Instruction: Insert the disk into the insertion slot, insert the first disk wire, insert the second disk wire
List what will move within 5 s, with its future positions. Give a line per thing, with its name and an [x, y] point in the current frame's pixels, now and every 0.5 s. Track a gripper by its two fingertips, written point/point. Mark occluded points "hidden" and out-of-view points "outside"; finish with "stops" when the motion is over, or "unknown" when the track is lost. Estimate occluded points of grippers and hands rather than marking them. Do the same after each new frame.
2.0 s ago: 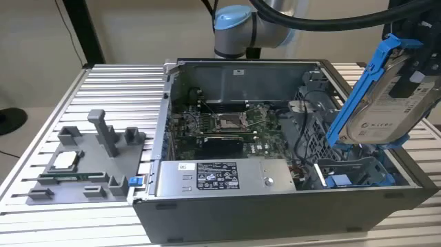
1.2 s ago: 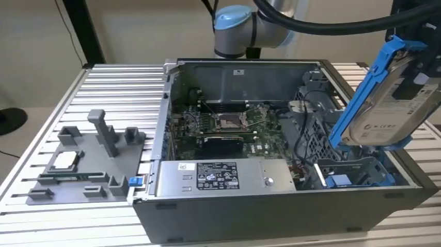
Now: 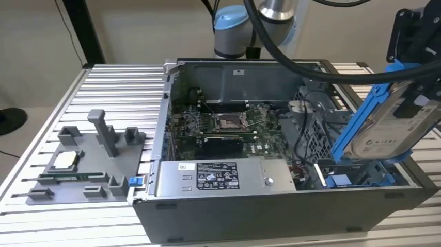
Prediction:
hard disk in blue caddy: [392, 117] [390, 120] [387, 124] [385, 128] [382, 132] [380, 134] [377, 138] [374, 142] [371, 145] [365, 153] [358, 161]
gripper: [393, 108]/[393, 108] [389, 113]/[389, 113] [385, 117]/[385, 117] [384, 121]/[384, 121] [380, 120]/[380, 120] [377, 125]/[377, 125] [376, 128]/[376, 128] [373, 131]/[373, 131] [370, 134]/[370, 134] [367, 137]/[367, 137] [367, 138]/[367, 138]

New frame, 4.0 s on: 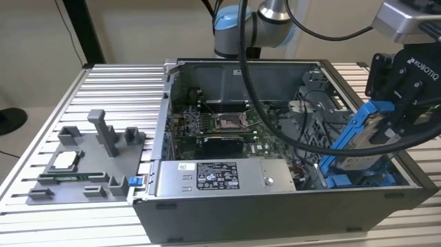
hard disk in blue caddy: [371, 145] [365, 153] [358, 161] [351, 169] [344, 177] stops
gripper: [370, 134]/[370, 134] [367, 137]/[367, 137] [367, 138]/[367, 138] [358, 110]/[392, 155] [363, 103]/[399, 147] [364, 101]/[400, 145] [364, 101]/[400, 145] [364, 101]/[400, 145] [364, 101]/[400, 145] [361, 102]/[396, 146] [357, 99]/[390, 140]

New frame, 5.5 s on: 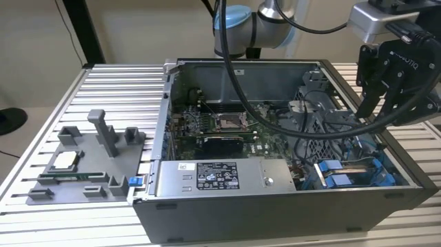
gripper: [355, 99]/[390, 139] [351, 101]/[387, 141] [347, 103]/[383, 143] [345, 105]/[381, 144] [344, 105]/[380, 144] [344, 105]/[381, 143] [349, 113]/[372, 137] [357, 128]/[357, 128] [362, 130]/[362, 130] [369, 136]/[369, 136] [370, 140]/[370, 140]

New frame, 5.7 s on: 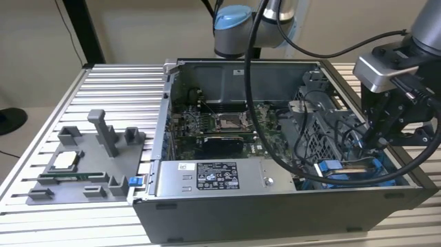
gripper: [370, 142]/[370, 142] [369, 144]/[369, 144] [368, 146]/[368, 146] [366, 149]/[366, 149] [366, 151]/[366, 151] [365, 154]/[365, 154] stops

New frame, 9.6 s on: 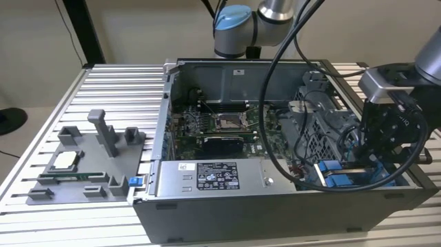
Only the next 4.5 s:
gripper: [361, 160]/[361, 160] [361, 161]/[361, 161] [361, 160]/[361, 160] [366, 154]/[366, 154] [370, 149]/[370, 149] [376, 148]/[376, 148] [386, 146]/[386, 146] [385, 144]/[385, 144] [386, 143]/[386, 143] [377, 121]/[406, 161]

